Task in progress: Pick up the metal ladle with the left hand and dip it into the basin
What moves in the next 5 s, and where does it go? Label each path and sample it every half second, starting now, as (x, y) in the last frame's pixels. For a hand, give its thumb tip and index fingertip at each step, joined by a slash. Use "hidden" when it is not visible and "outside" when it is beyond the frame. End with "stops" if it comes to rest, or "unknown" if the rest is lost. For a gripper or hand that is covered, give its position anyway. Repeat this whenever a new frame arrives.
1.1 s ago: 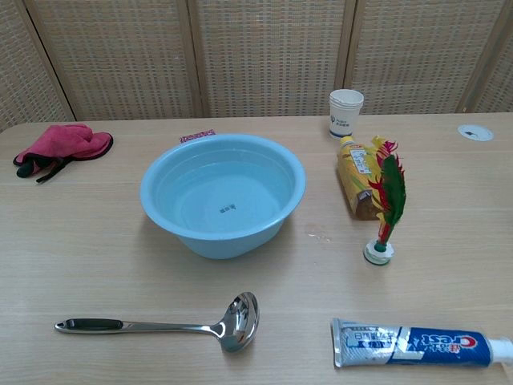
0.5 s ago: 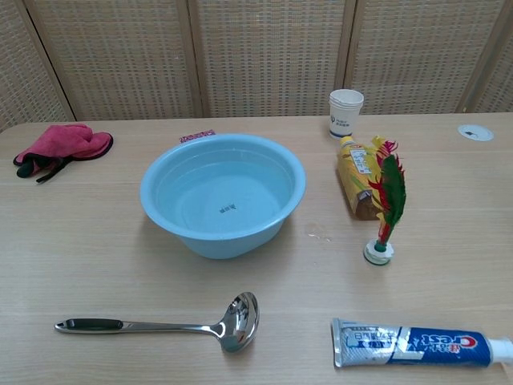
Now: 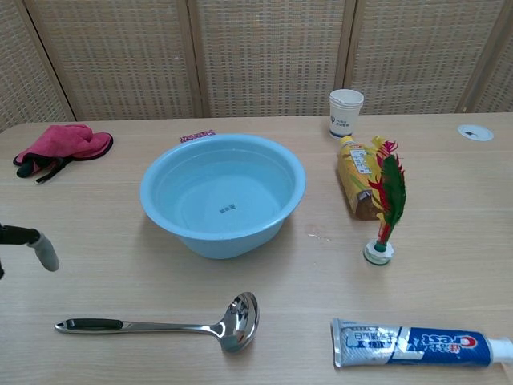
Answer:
metal ladle: (168, 326) (168, 326) (168, 326) (168, 326) (168, 327) (166, 332) (157, 332) (158, 284) (170, 220) (185, 169) (190, 161)
left robot hand: (14, 309)/(54, 268) (74, 320)/(99, 293) (103, 325)/(121, 308) (114, 330)/(131, 316) (121, 333)/(135, 320) (122, 332)/(134, 322) (114, 319)/(123, 314) (110, 274)/(120, 267) (120, 209)/(130, 203) (139, 156)/(148, 152) (155, 146)/(162, 144)

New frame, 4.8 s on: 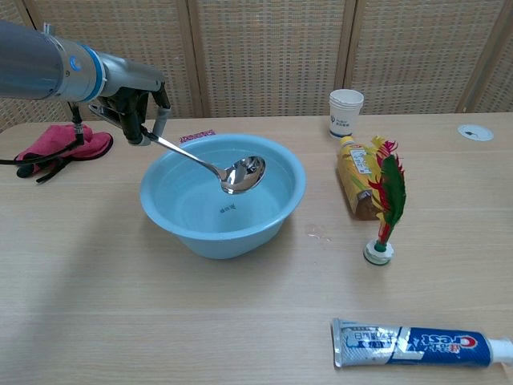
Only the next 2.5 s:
metal ladle: (187, 155) (195, 169) (199, 179) (203, 183) (205, 175) (202, 157)
left robot hand: (148, 140)/(155, 138) (162, 154)/(168, 151) (165, 160)/(171, 157) (169, 164)/(174, 161) (172, 159)/(178, 156) (168, 143)/(173, 140)

